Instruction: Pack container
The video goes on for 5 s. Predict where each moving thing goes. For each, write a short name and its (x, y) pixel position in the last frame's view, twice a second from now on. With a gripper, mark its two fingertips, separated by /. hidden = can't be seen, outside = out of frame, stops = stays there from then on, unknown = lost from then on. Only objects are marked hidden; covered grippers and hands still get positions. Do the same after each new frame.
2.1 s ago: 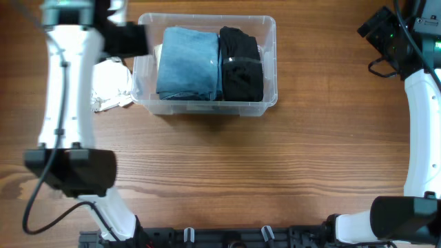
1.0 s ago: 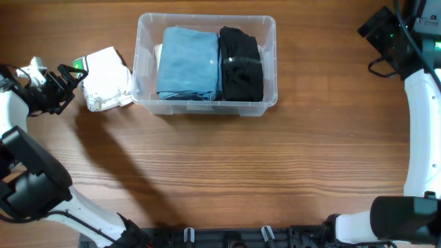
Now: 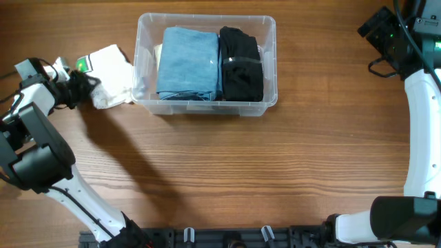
white folded shirt with green print: (107, 76) (129, 54) (151, 31) (184, 39) (190, 51) (188, 53) stops
robot's left gripper: (96, 86)/(101, 80) (93, 59)/(93, 58) (108, 10)/(108, 9) (180, 28)/(181, 28) (178, 50)/(187, 42) (156, 46)/(163, 38) (167, 23)/(178, 23) (179, 47)/(180, 47) (158, 33)/(183, 35) (111, 75)/(159, 82) (58, 131)/(110, 125)

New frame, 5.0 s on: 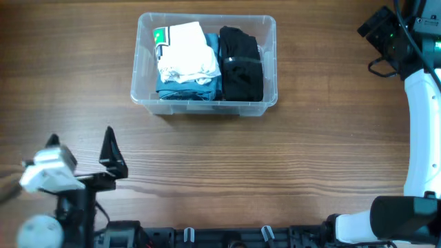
robot's left gripper: (58, 131)/(110, 125) (97, 121)/(138, 121) (107, 126)/(145, 127) (117, 130)/(153, 132) stops
robot's right gripper: (372, 25)/(402, 53) (372, 25)/(402, 53) (372, 25)/(402, 53) (372, 25)/(402, 53) (372, 25)/(401, 53) (388, 40)/(428, 63) (331, 113)/(367, 115) (315, 126)/(350, 126) stops

